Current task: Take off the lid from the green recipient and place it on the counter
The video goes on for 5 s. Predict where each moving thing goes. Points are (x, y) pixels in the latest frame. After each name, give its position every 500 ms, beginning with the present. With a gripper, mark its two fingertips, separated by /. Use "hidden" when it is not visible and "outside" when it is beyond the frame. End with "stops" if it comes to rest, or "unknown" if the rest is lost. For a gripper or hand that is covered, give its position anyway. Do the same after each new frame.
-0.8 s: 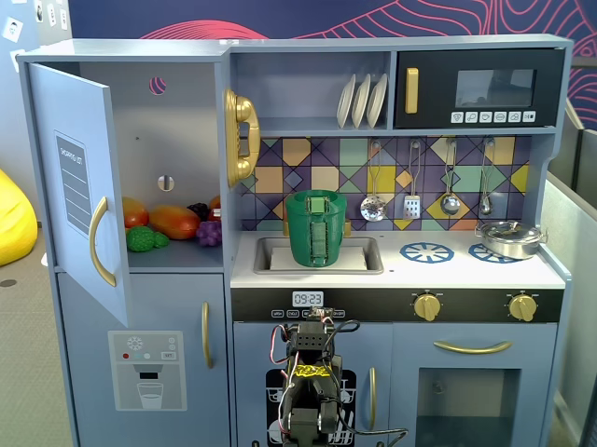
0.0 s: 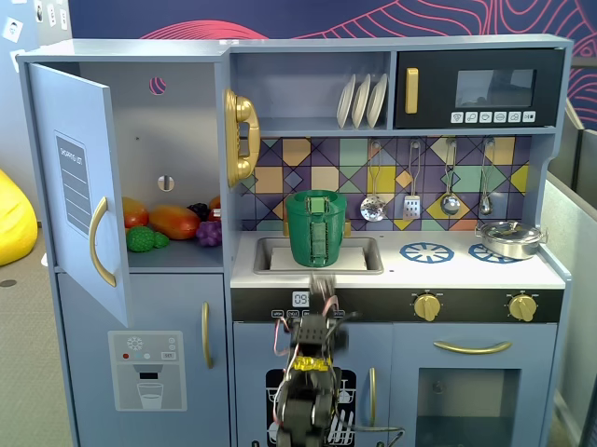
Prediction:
green plastic lid: (316, 202) (316, 202) (316, 202) (321, 195) (334, 178) (405, 202) (422, 248) (422, 258) stops
black robot gripper: (315, 312)/(334, 314) (312, 270)/(334, 271) (310, 227)/(334, 228) (312, 196)/(336, 196) (322, 182)/(342, 182) (388, 206)/(407, 206) (405, 247)/(423, 248) (402, 252)/(426, 253) (353, 253)/(373, 256) (313, 317)/(323, 317) (310, 332)/(317, 332)

